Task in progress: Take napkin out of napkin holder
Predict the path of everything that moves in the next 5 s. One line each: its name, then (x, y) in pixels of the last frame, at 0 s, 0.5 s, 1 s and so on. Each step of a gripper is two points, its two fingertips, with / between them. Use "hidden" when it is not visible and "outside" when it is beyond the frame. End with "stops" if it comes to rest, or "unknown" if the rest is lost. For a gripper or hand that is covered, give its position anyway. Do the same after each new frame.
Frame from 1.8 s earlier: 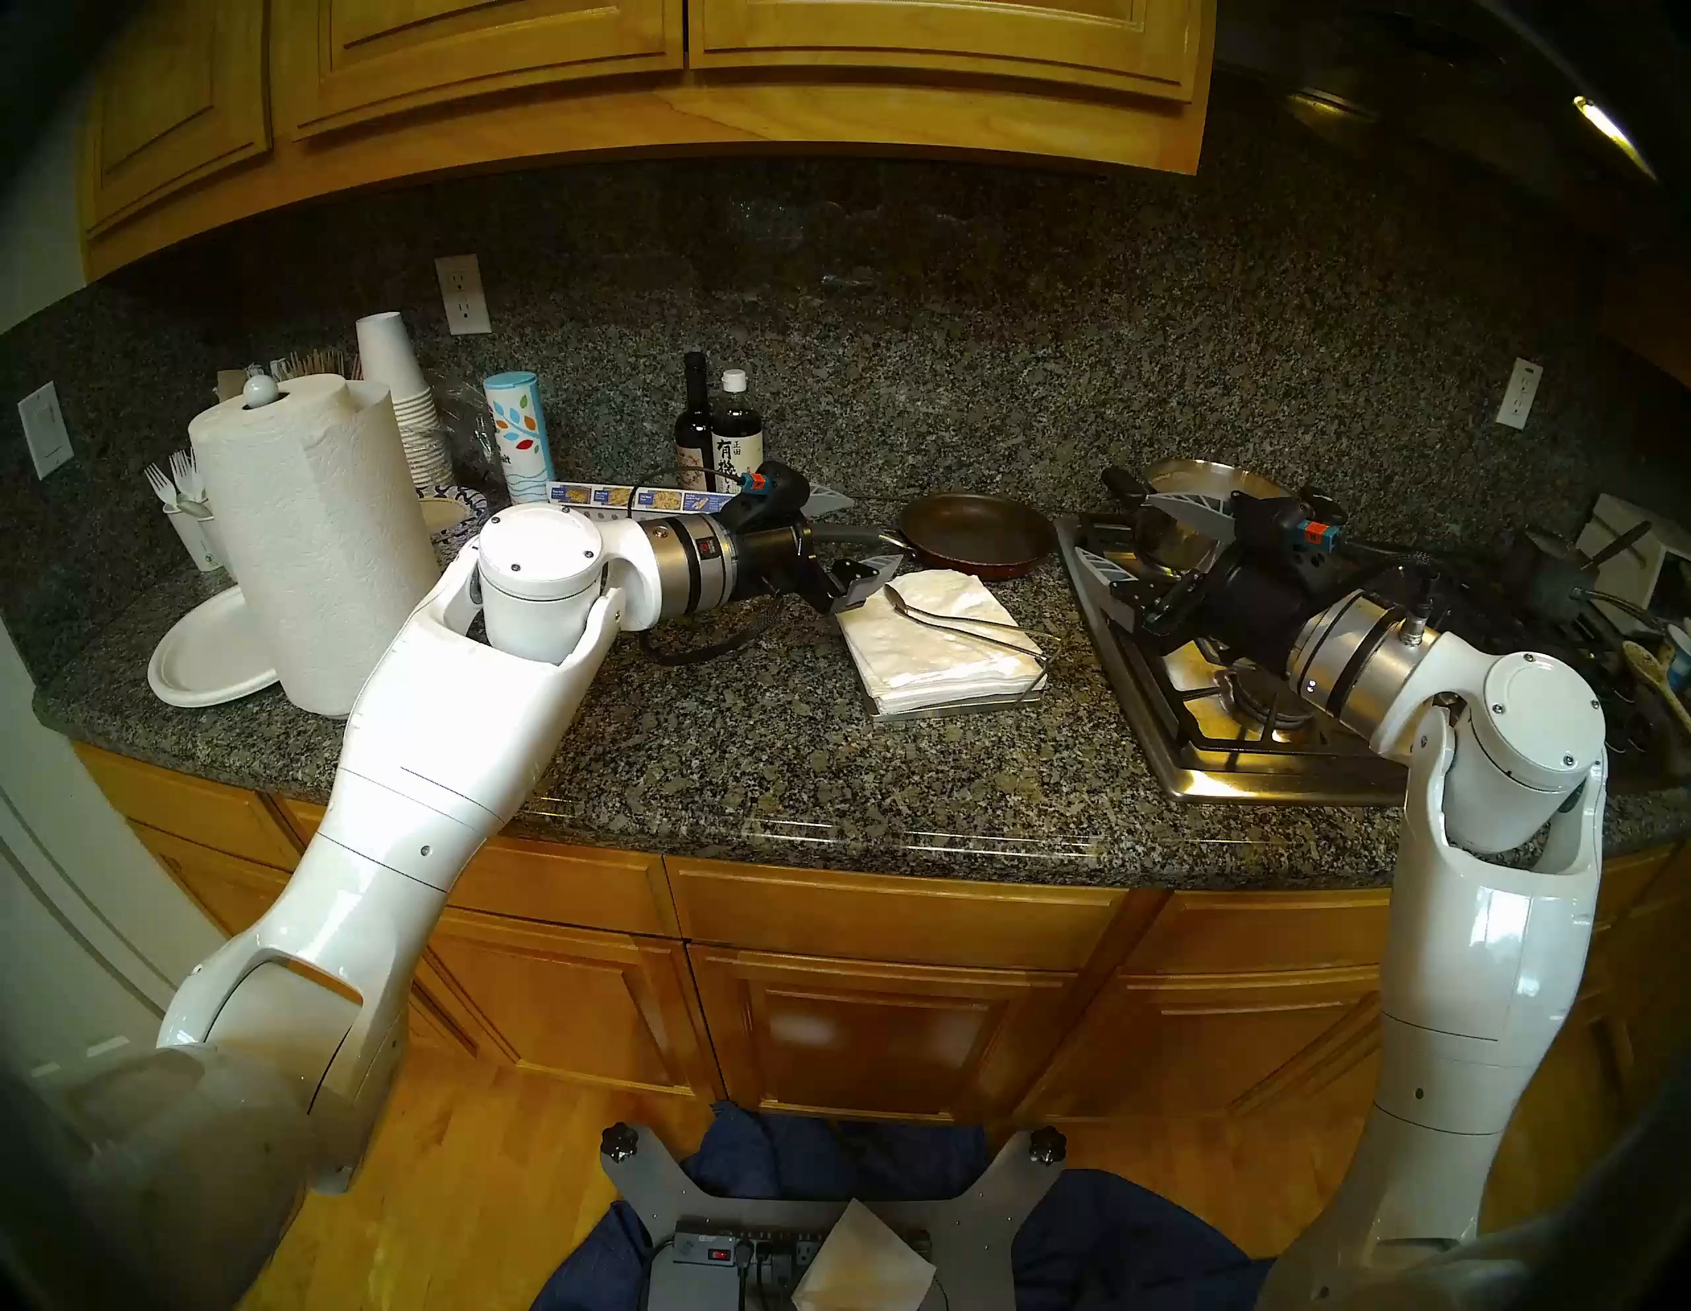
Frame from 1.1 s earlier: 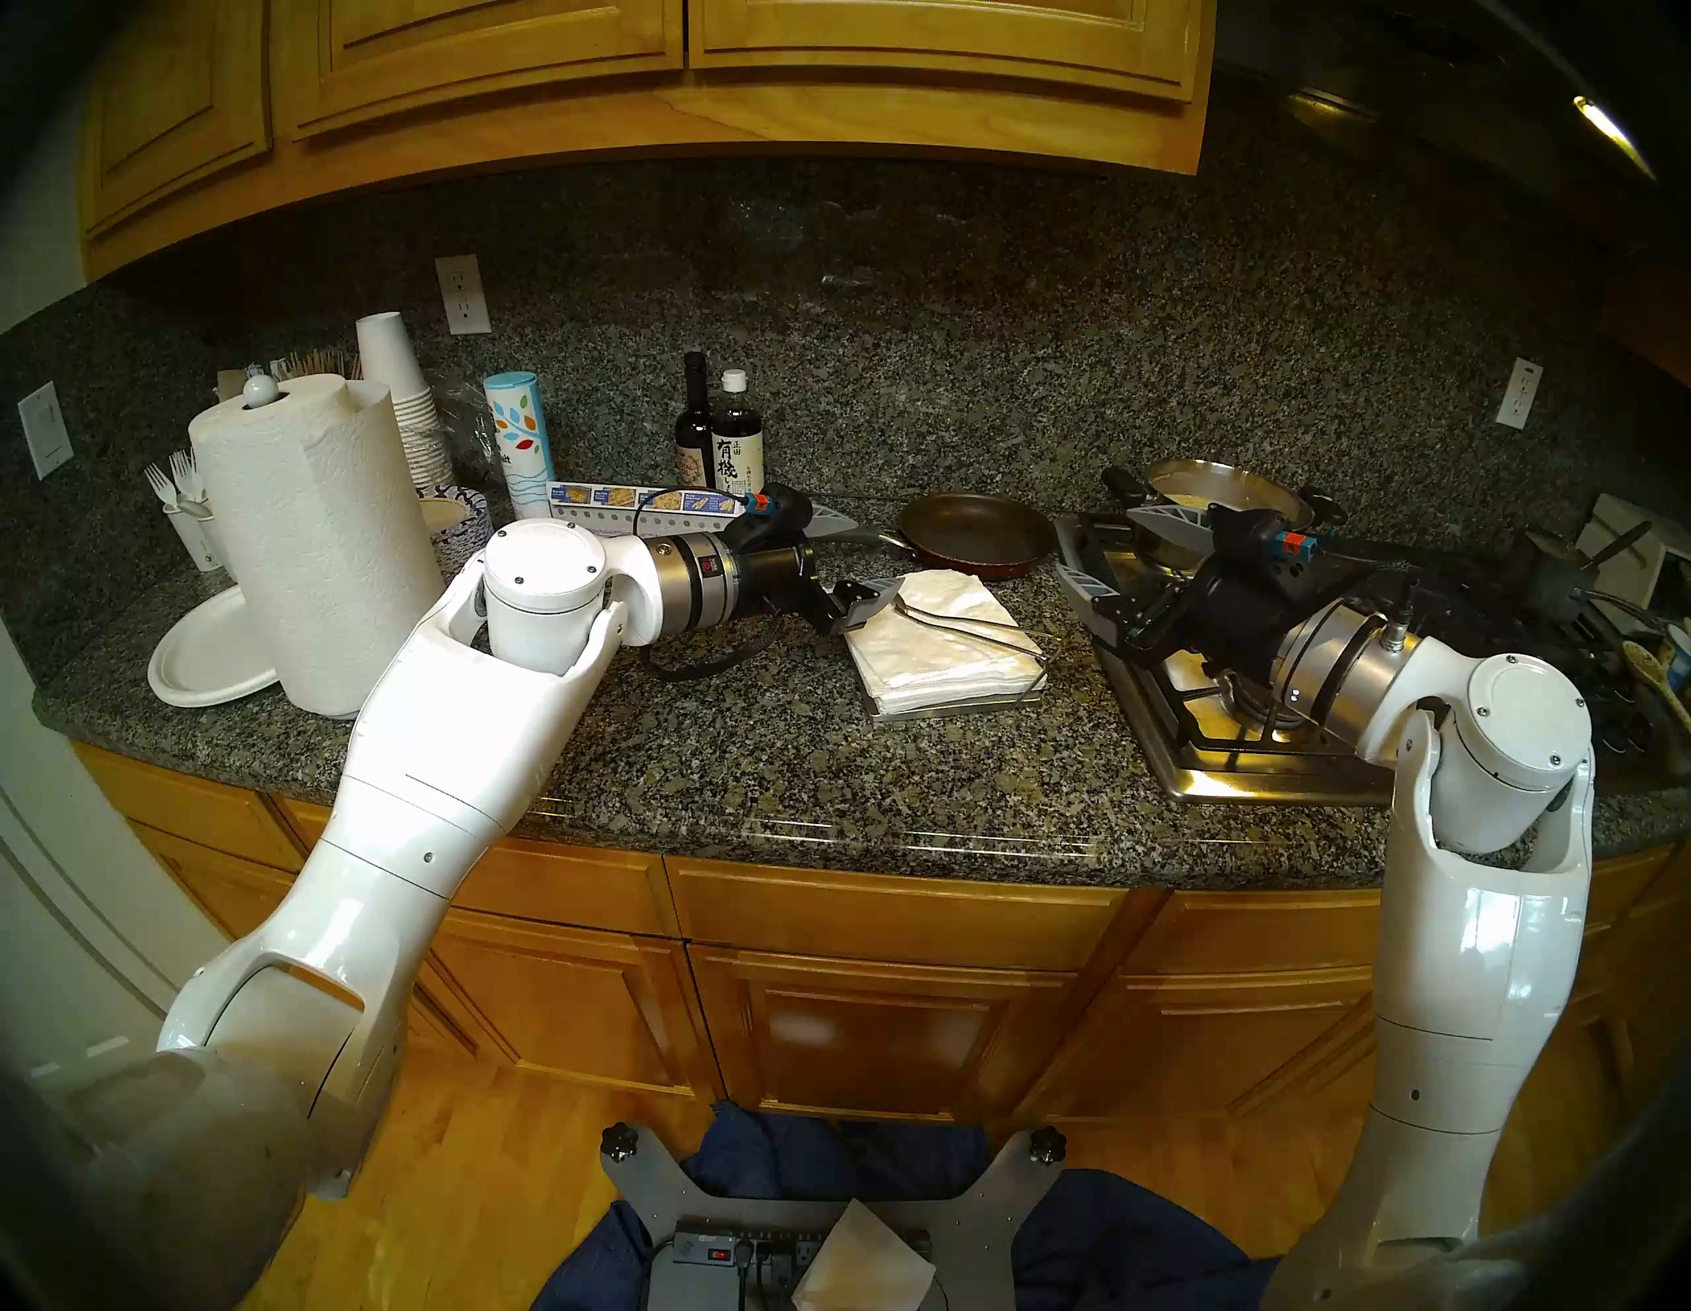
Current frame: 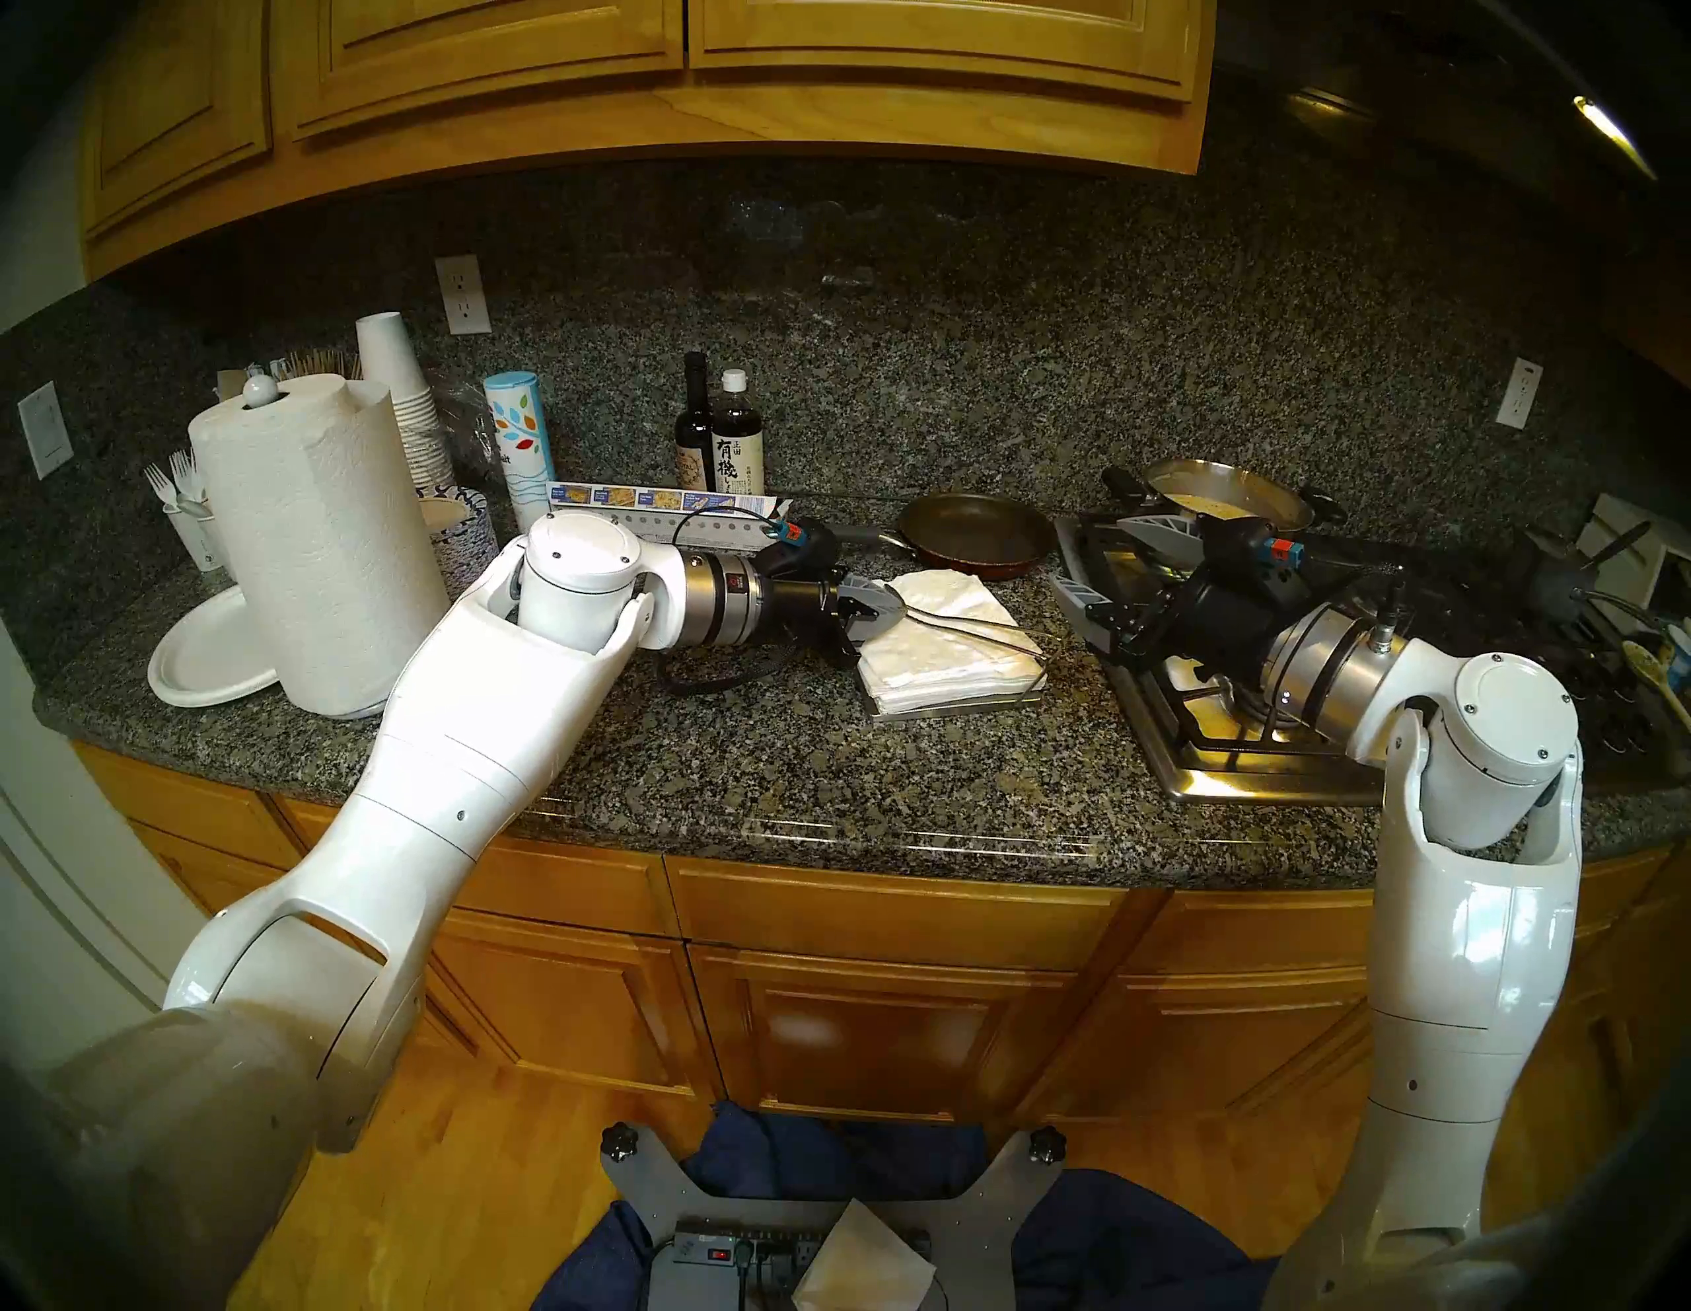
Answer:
robot's left gripper: (868, 593)/(879, 611) (876, 598)/(888, 620) (873, 567)/(894, 607) (883, 572)/(899, 618) (875, 579)/(886, 628) (883, 559)/(891, 610) (890, 561)/(894, 612) (894, 563)/(894, 615) (899, 565)/(897, 616) (905, 557)/(904, 611) (909, 544)/(910, 599)
robot's right gripper: (1160, 544)/(1095, 597) (1169, 540)/(1104, 592) (1174, 538)/(1108, 589) (1176, 537)/(1110, 587) (1177, 535)/(1110, 584) (1183, 535)/(1116, 583) stops

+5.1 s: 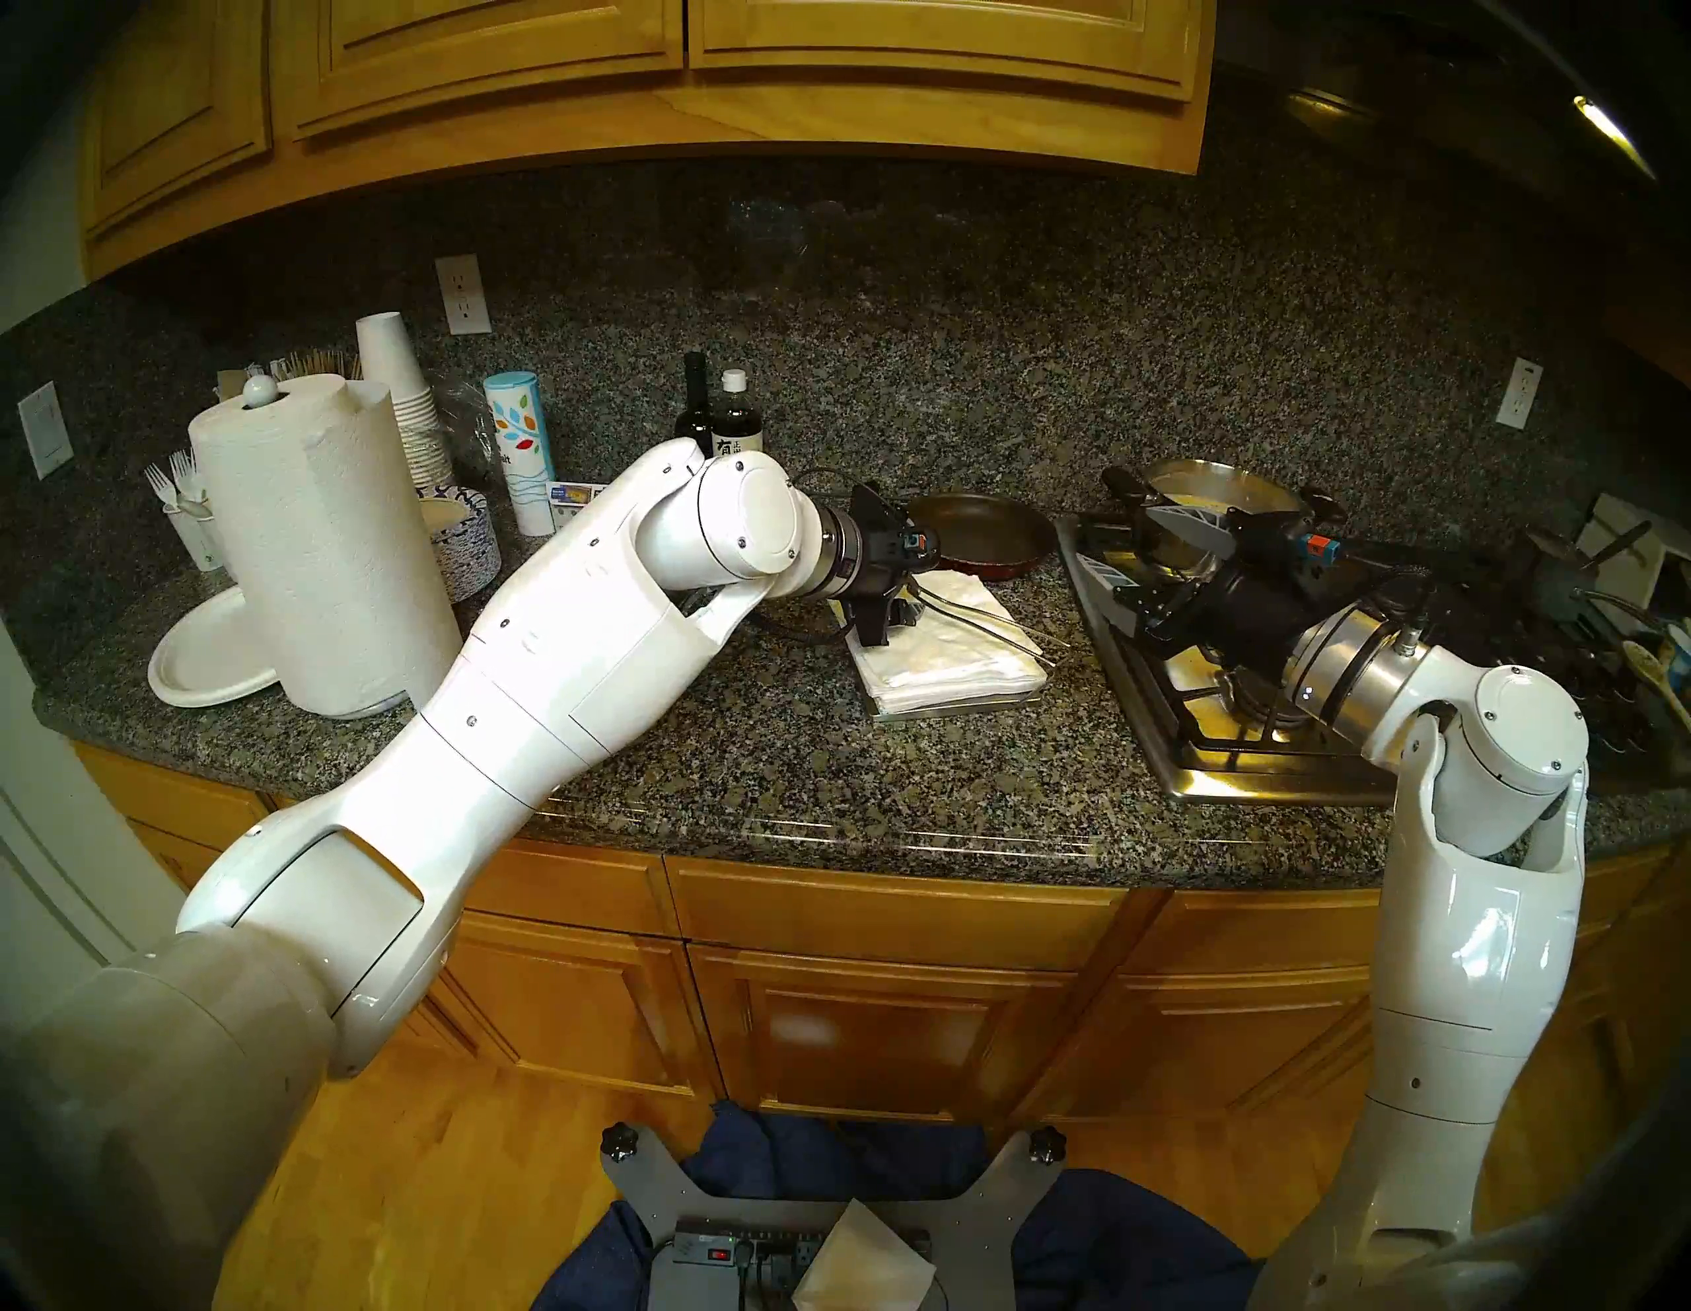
hinged wire arm of napkin holder: (978, 619) (999, 616) (1012, 607) (1032, 597) (1059, 593) stops
robot's left gripper: (910, 539)/(912, 596) (921, 521)/(927, 581) (948, 493)/(957, 560) (982, 491)/(993, 562) (1015, 475)/(1027, 550) (1044, 482)/(1057, 559) (966, 470)/(981, 549) (894, 489)/(905, 568) (848, 488)/(865, 573) (841, 507)/(853, 569) (825, 552)/(832, 607)
robot's right gripper: (1189, 534)/(1122, 581) (1187, 534)/(1120, 580) (1204, 531)/(1135, 576) (1233, 525)/(1163, 569) (1251, 531)/(1179, 574) (1270, 535)/(1198, 576) (1266, 533)/(1194, 575) (1237, 531)/(1167, 574) (1217, 522)/(1147, 566) (1202, 518)/(1133, 564) (1193, 513)/(1124, 559)

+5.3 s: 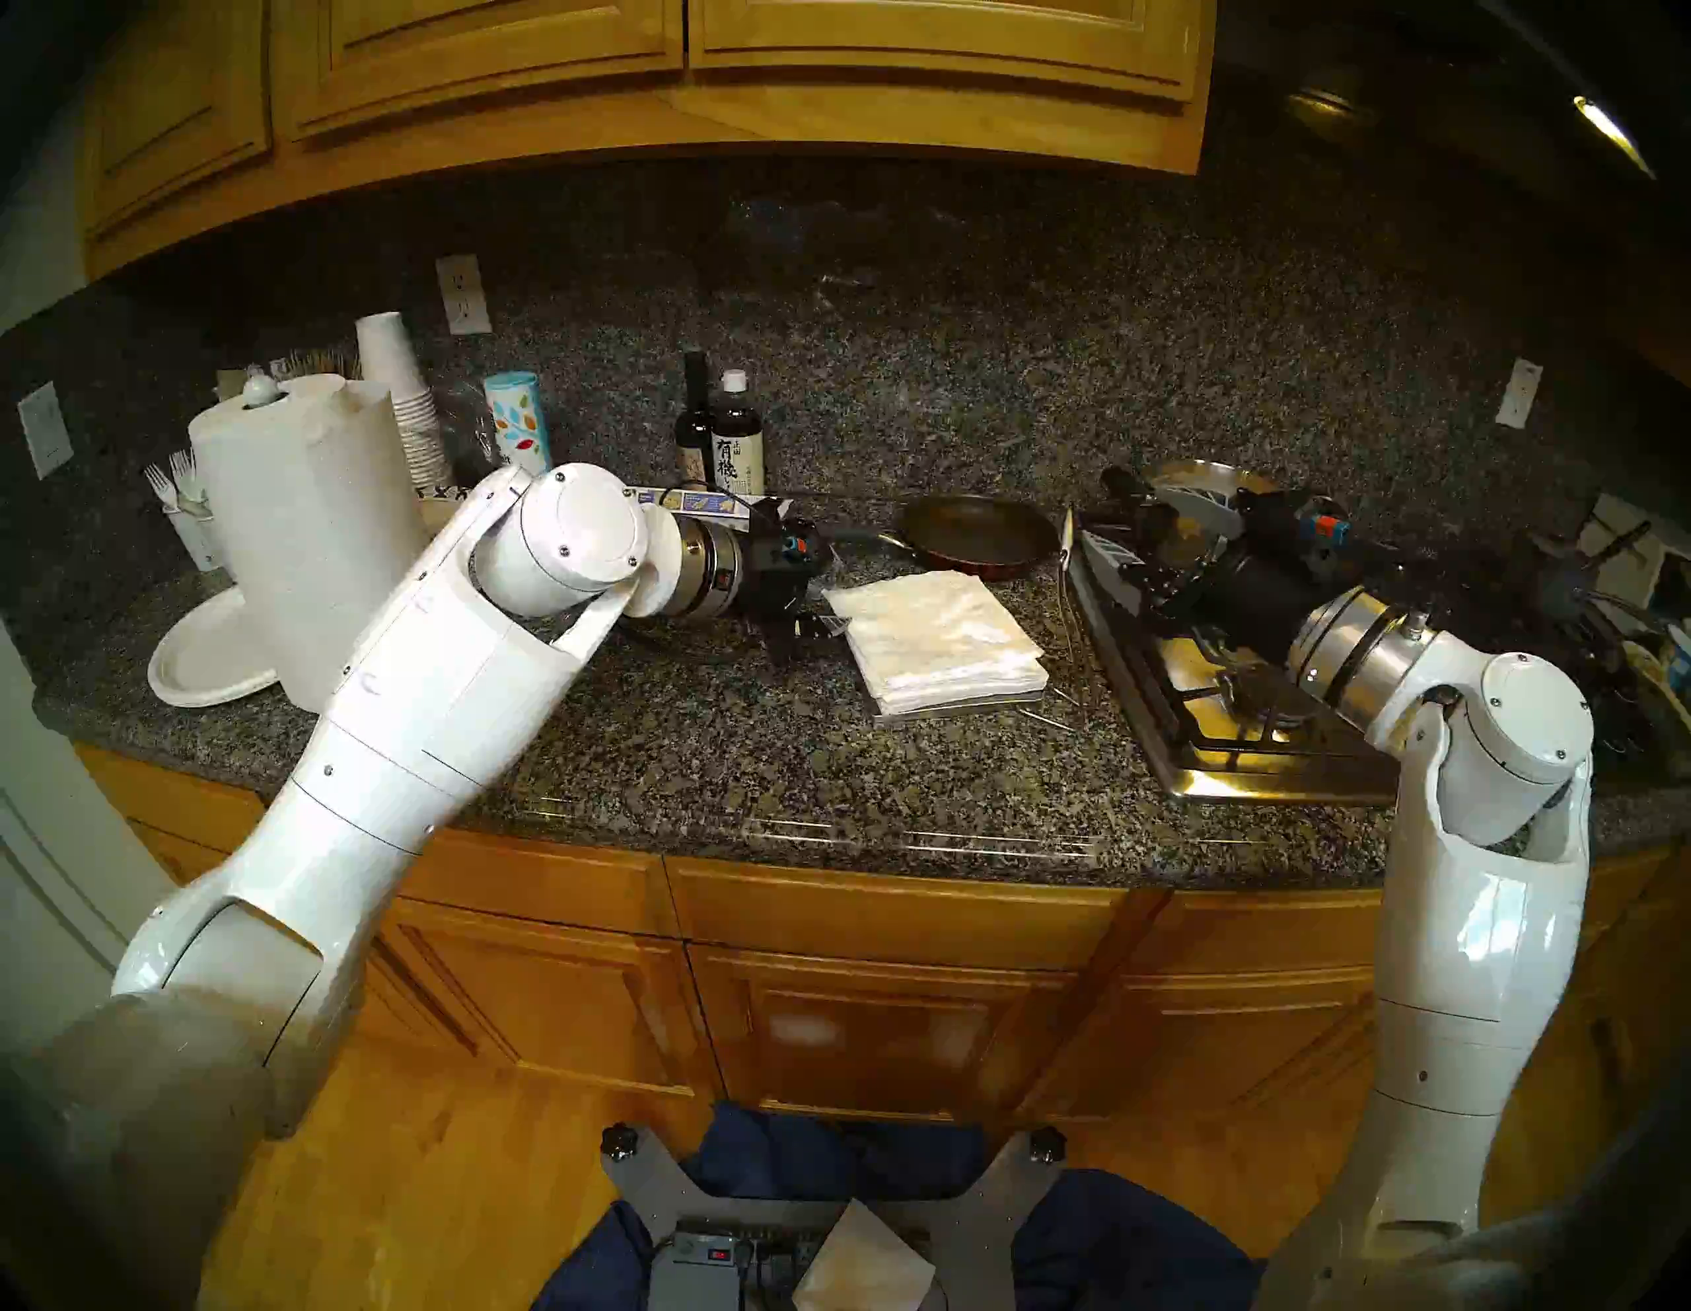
white paper napkin: (938, 634) (938, 634) (938, 634) (938, 633) (938, 629) (938, 624) (935, 621) (909, 616) (857, 611) (795, 637) (734, 666)
robot's left gripper: (820, 555)/(828, 613) (815, 557)/(822, 613) (806, 566)/(812, 622) (818, 573)/(823, 625) (824, 583)/(828, 628) (831, 597)/(832, 609) (827, 588)/(827, 591) (806, 577)/(807, 580) (753, 587)/(753, 590) (689, 609)/(689, 612) (621, 635)/(622, 639)

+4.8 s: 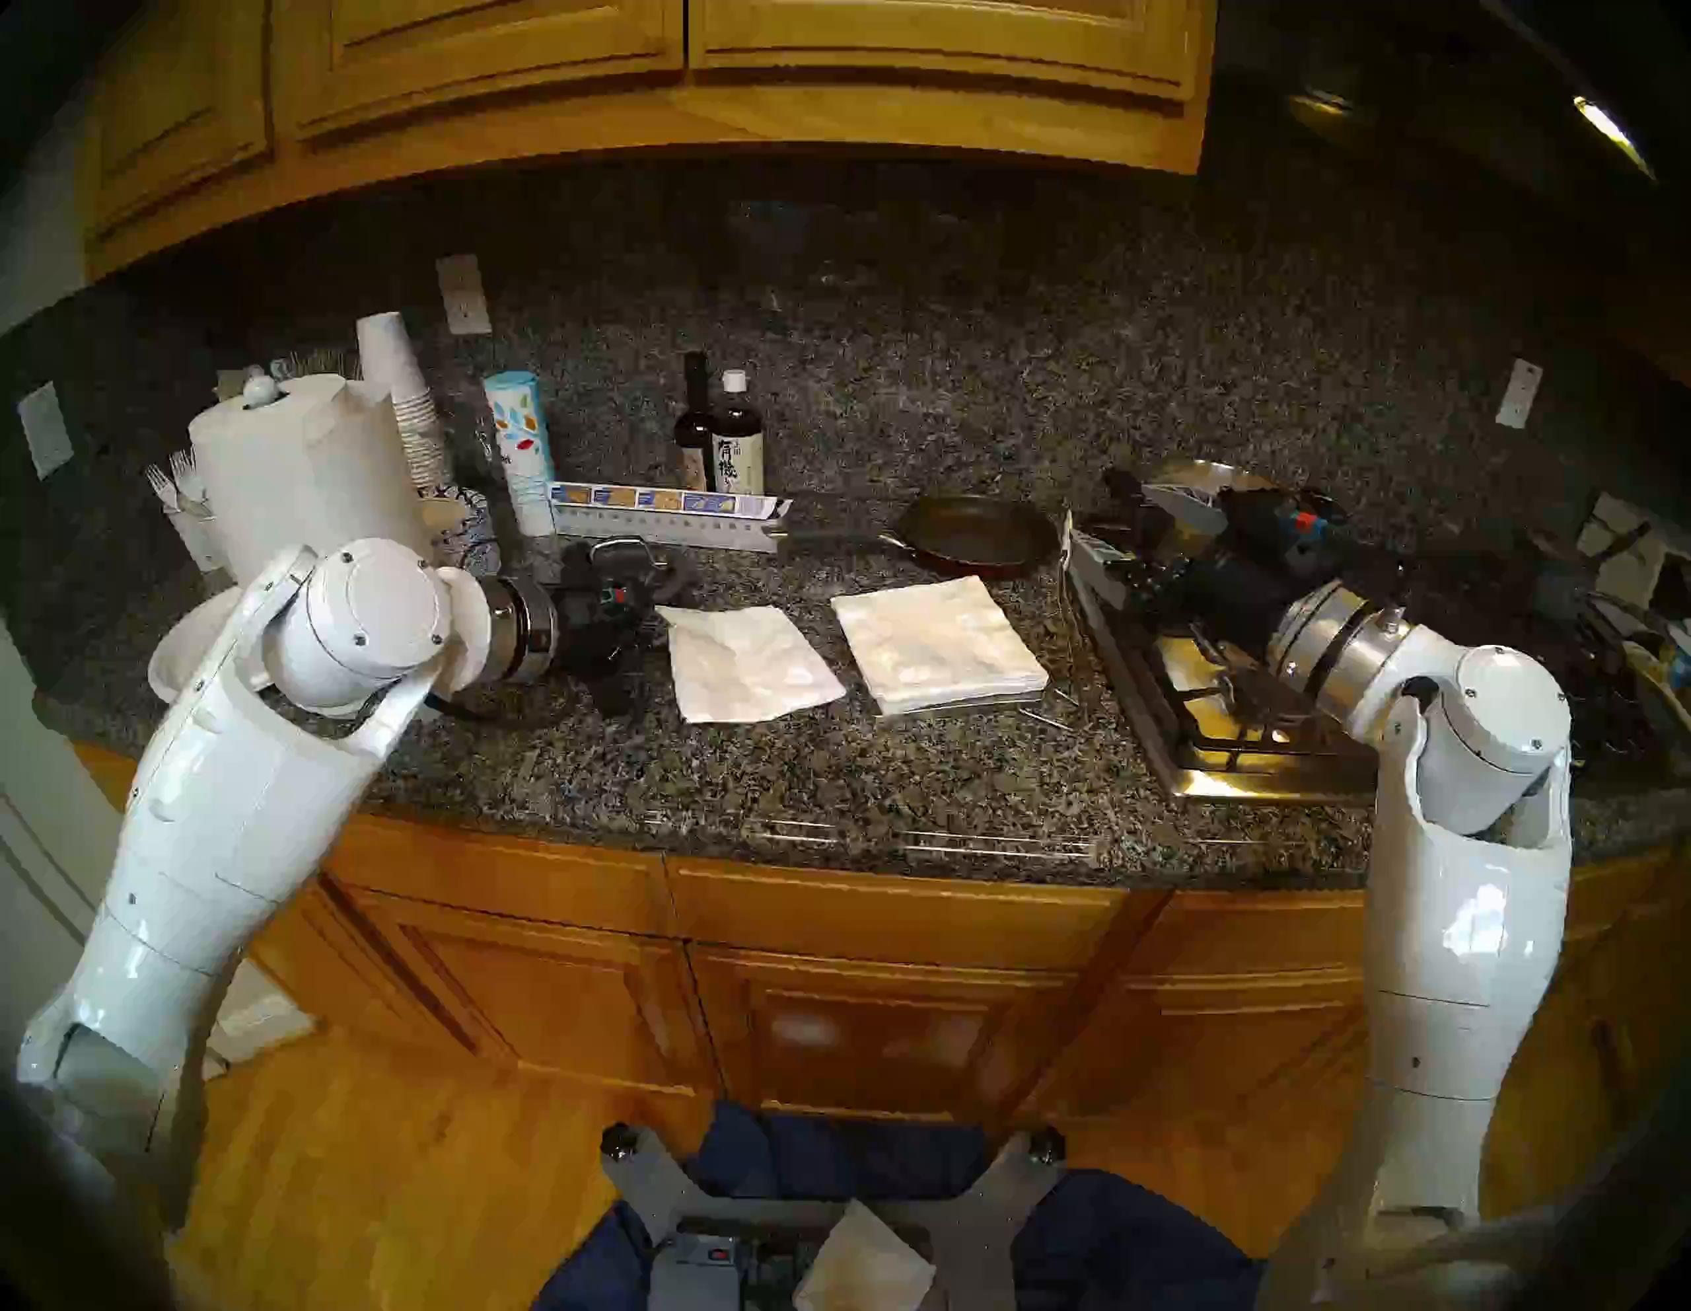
white paper napkin: (748, 661) (713, 674) stops
hinged wire arm of napkin holder: (1067, 592) (1067, 592) (1067, 592) (1067, 592) (1067, 592) (1066, 592) (1057, 591) (1049, 589) (962, 624) stops
robot's left gripper: (646, 624)/(647, 627) (601, 619)/(619, 683) (570, 556)/(597, 643) (675, 521)/(701, 613) (760, 520)/(791, 607) (801, 522)/(809, 546) (820, 518)/(822, 526) (803, 500)/(805, 508) (771, 499)/(775, 510) (779, 520)/(783, 532) (820, 542)/(827, 566)
robot's right gripper: (1182, 512)/(1113, 555) (1181, 508)/(1113, 552) (1183, 506)/(1115, 550) (1215, 498)/(1144, 543) (1230, 522)/(1161, 566) (1179, 559)/(1153, 576) (1122, 591)/(1120, 592) (1088, 570)/(1087, 571) (1027, 556)/(1026, 557) (1081, 515)/(1079, 516) (1118, 533)/(1115, 536)

